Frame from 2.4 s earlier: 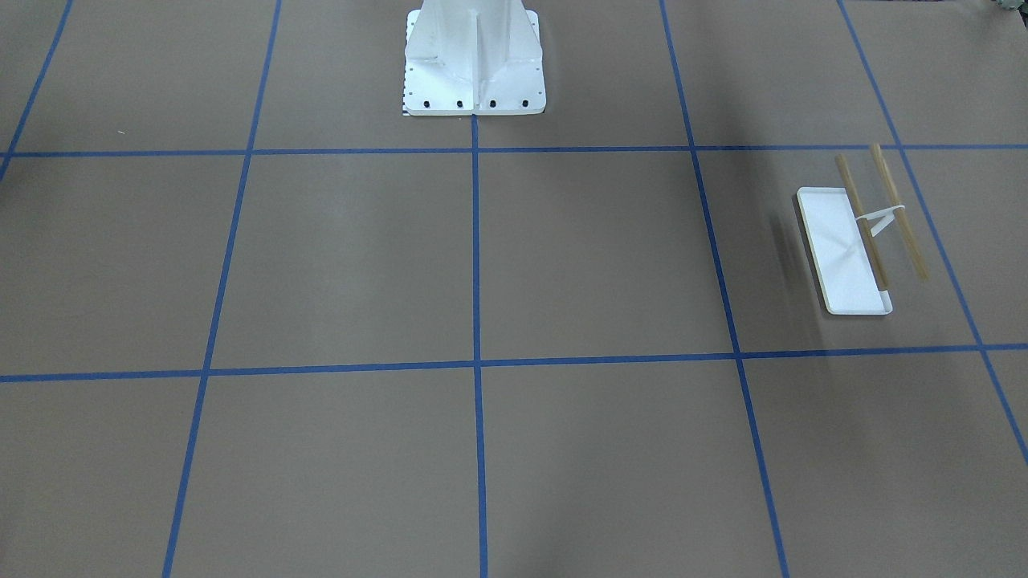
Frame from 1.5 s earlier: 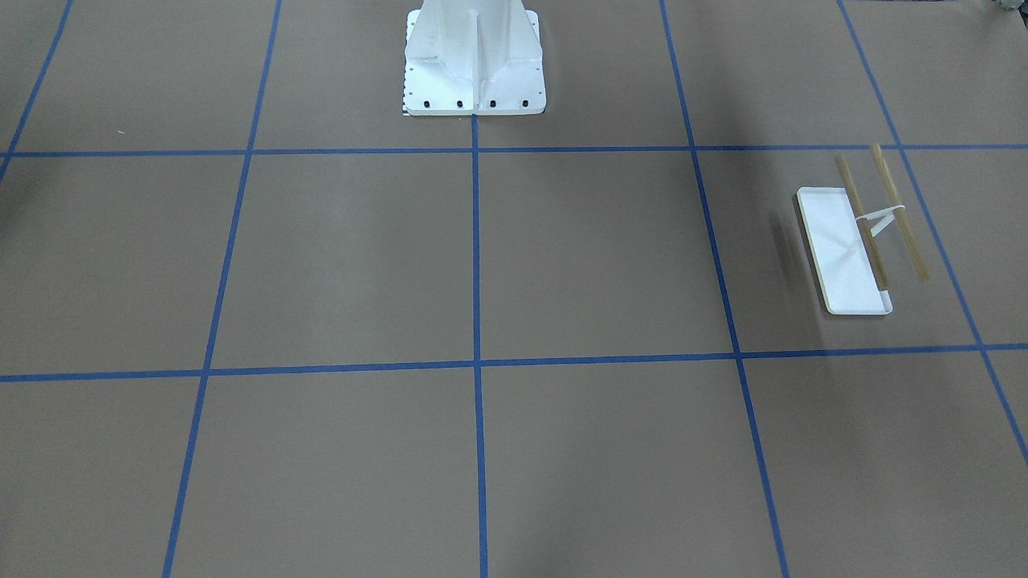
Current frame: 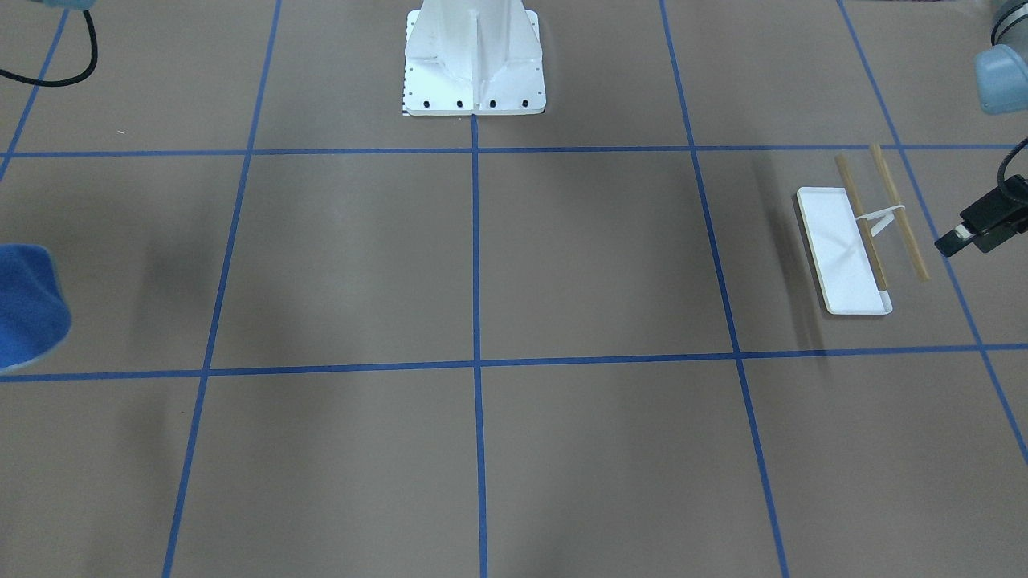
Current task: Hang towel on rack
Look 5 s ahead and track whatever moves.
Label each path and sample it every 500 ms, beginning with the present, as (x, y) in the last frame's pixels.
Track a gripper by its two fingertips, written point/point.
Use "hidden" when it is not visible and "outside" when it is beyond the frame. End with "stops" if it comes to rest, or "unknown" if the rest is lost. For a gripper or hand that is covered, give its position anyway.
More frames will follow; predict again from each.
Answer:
blue towel: (19, 305) (154, 284) (265, 264) (322, 245) (367, 228) (404, 211) (440, 195) (471, 186) (493, 177) (514, 162) (533, 161)
robot's left gripper: (979, 252)/(942, 255) (909, 264)/(872, 265) (822, 265)/(787, 272) (734, 269)/(711, 285) (632, 267)/(608, 249) (599, 259)/(587, 254) (571, 239)/(584, 270) (555, 207)/(573, 250) (541, 186)/(555, 230) (541, 182)/(555, 225) (541, 173)/(555, 215)
robot's right gripper: outside (138, 232)/(136, 232) (253, 205)/(251, 205) (325, 182)/(324, 183) (366, 176)/(364, 177) (402, 154)/(401, 155) (439, 133)/(438, 134) (459, 131)/(457, 132) (484, 120)/(483, 121) (503, 105)/(502, 107) (520, 110)/(519, 111)

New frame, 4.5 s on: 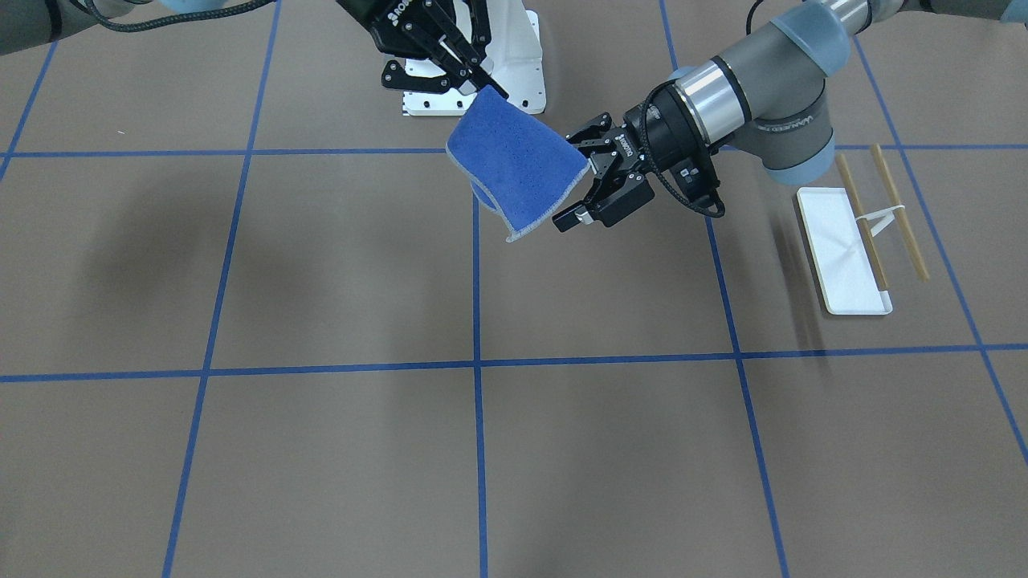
blue towel: (514, 162) (533, 161) (544, 155) (547, 144) (553, 137) (581, 175) (610, 212) (689, 233) (797, 232) (879, 221) (919, 231)
robot's left gripper: (541, 182)/(555, 225) (541, 173)/(555, 215) (558, 167)/(572, 208) (561, 159)/(574, 199) (556, 168)/(563, 191) (566, 176)/(567, 177) (606, 205)/(606, 206) (733, 221)/(733, 221) (829, 213)/(828, 213) (918, 221)/(916, 220) (989, 232)/(987, 231)
robot's right gripper: (503, 105)/(502, 107) (520, 110)/(519, 111) (530, 99)/(529, 100) (538, 84)/(537, 86) (540, 79)/(539, 80) (537, 79)/(536, 80) (516, 69)/(487, 117) (499, 72)/(445, 148) (475, 111)/(418, 180) (463, 130)/(404, 196) (368, 198)/(301, 251)

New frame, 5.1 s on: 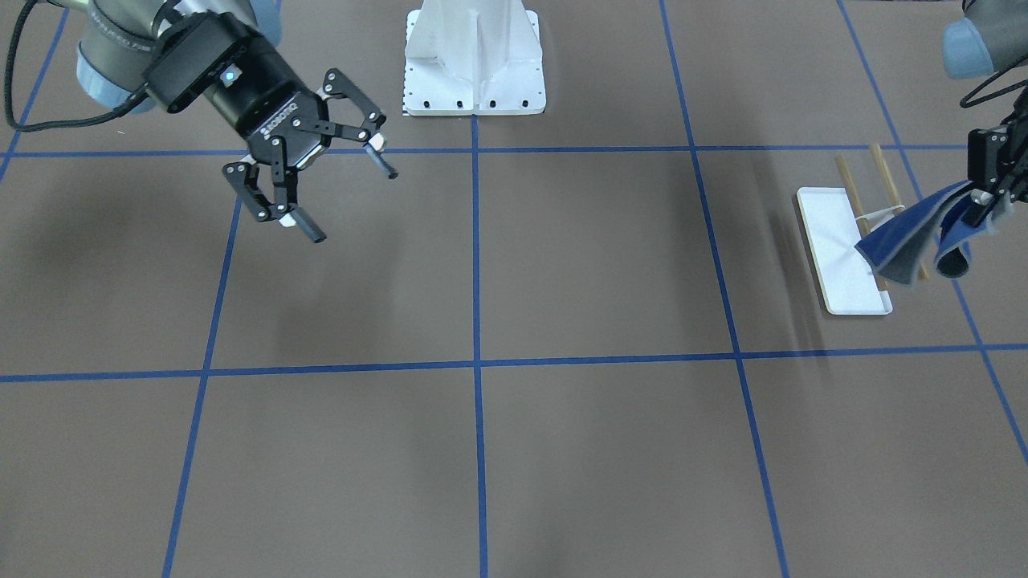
blue towel: (922, 233) (955, 235) (988, 238) (995, 259) (982, 269) (932, 258) (882, 248) (872, 219) (873, 189) (883, 189) (893, 189)
robot's left gripper: (996, 230)/(994, 230) (1013, 221)/(1011, 220) outside outside outside outside (946, 258)/(943, 257) (919, 191)/(917, 190) (928, 186)/(926, 185) (949, 196)/(935, 191) (1010, 203)/(955, 188)
robot's right gripper: (348, 211)/(280, 262) (226, 272)/(150, 305) (209, 280)/(133, 311) stops

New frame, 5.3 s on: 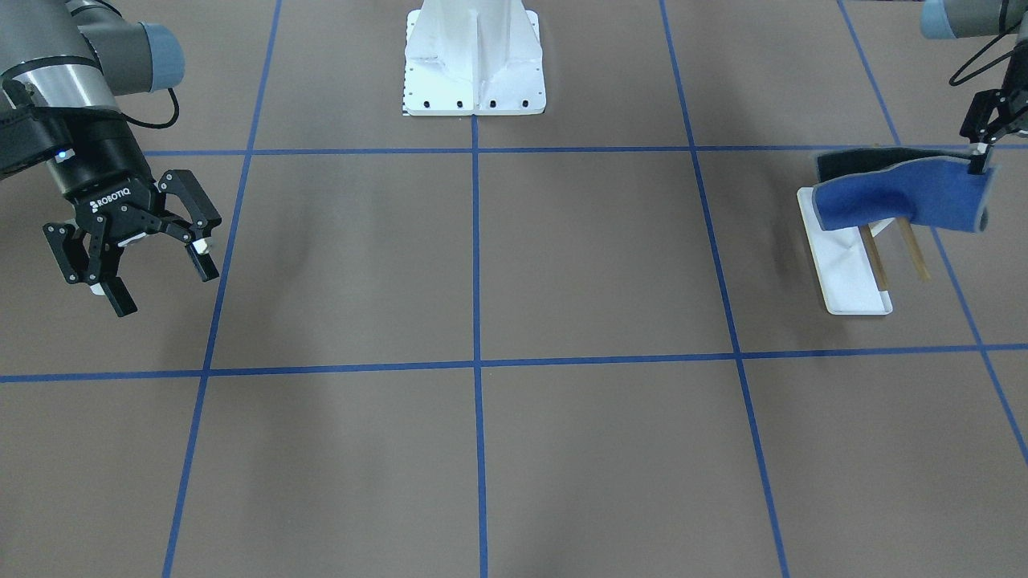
blue towel: (899, 189) (888, 191) (877, 193) (867, 194) stops
robot's left gripper: outside/(998, 172) outside outside outside outside outside outside outside stops
robot's right gripper: (209, 281)/(133, 313) (203, 282)/(126, 313) (102, 316)/(23, 342) outside outside outside outside outside outside outside outside

